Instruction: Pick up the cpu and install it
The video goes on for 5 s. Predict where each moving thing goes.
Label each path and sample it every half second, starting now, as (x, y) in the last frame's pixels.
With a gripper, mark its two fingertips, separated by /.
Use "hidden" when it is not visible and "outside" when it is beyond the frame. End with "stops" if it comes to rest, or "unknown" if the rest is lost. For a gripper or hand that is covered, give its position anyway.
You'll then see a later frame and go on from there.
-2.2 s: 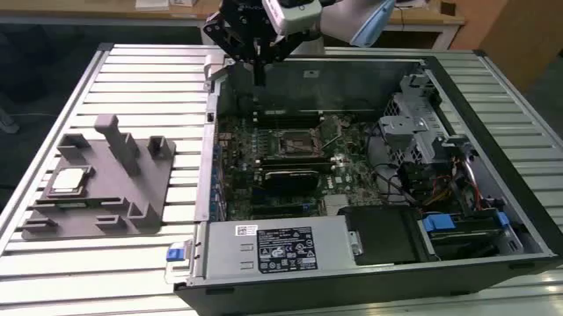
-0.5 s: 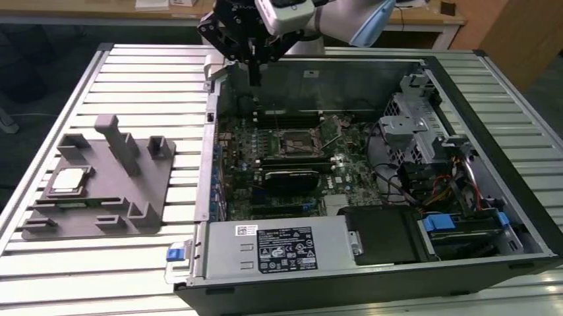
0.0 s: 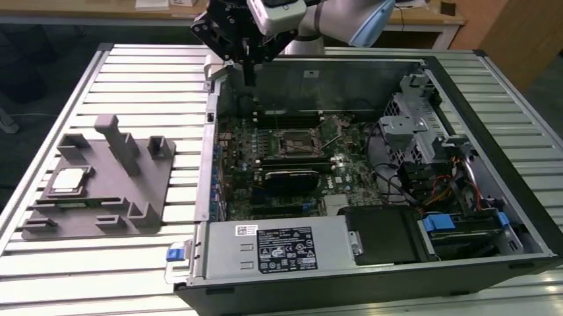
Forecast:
gripper: (250, 86)/(249, 86) (243, 86)/(242, 86) (235, 86)/(234, 86) (226, 86)/(226, 86) (216, 86)/(216, 86) (208, 87)/(208, 87) (200, 87)/(200, 87) (192, 87)/(192, 87) (184, 87)/(183, 87) (176, 87)/(176, 87) (168, 87)/(167, 87)

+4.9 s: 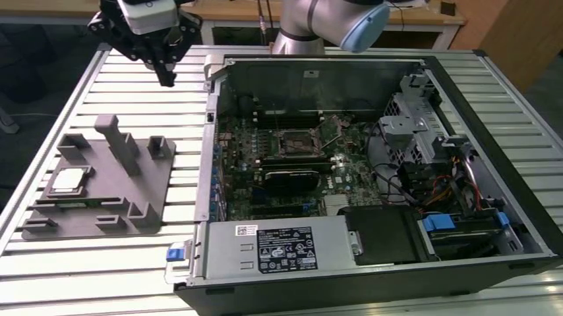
gripper: (170, 87)/(169, 87) (160, 87)/(160, 87) (153, 87)/(152, 87) (146, 88)/(146, 88) (141, 89)/(141, 89) (136, 90)/(136, 90) (132, 92)/(131, 92) (127, 93)/(127, 93) (122, 95)/(122, 95) (117, 96)/(116, 96) (112, 98)/(112, 98)

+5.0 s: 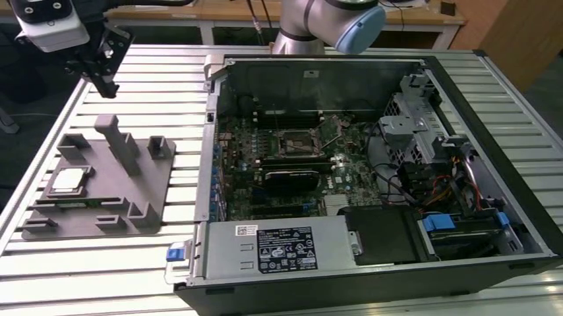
gripper: (112, 98)/(112, 98) (107, 100)/(106, 100) (101, 102)/(101, 102) (94, 104)/(94, 104) (88, 107)/(87, 107) (81, 109)/(81, 109) (76, 112)/(76, 112) (73, 114)/(73, 114) (71, 116)/(71, 116) (71, 118)/(71, 118) (70, 121)/(69, 121)

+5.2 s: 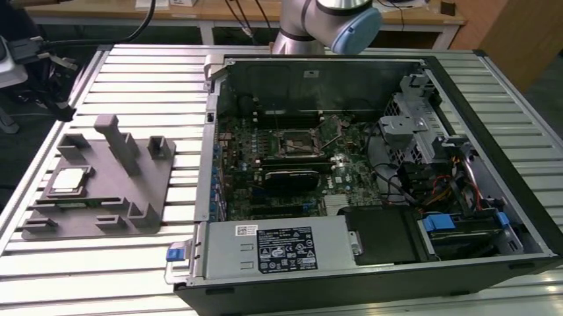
gripper: (69, 122)/(69, 122) (67, 124)/(67, 124) (65, 127)/(65, 127) (64, 130)/(64, 130) (64, 133)/(63, 133) (64, 136)/(63, 136) (64, 138)/(63, 138) (64, 139)/(63, 139) stops

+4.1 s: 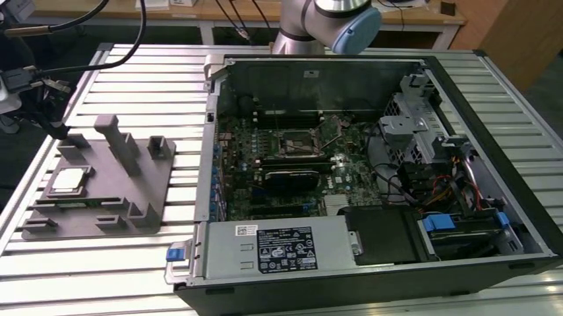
gripper: (64, 139)/(64, 139) (64, 141)/(64, 141) (65, 144)/(65, 144) (65, 147)/(65, 147) (64, 151)/(63, 151) (62, 154)/(62, 154) (61, 157)/(61, 157) (61, 160)/(60, 160) (61, 162)/(61, 162) stops

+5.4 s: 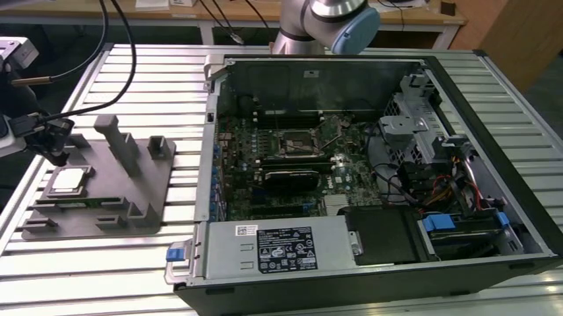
gripper: (64, 166)/(63, 166) (64, 167)/(64, 167) (65, 168)/(65, 168) (66, 169)/(65, 169) (66, 170)/(66, 170) (67, 171)/(67, 171) (67, 174)/(66, 174) (65, 176)/(65, 176) (64, 178)/(64, 178) stops

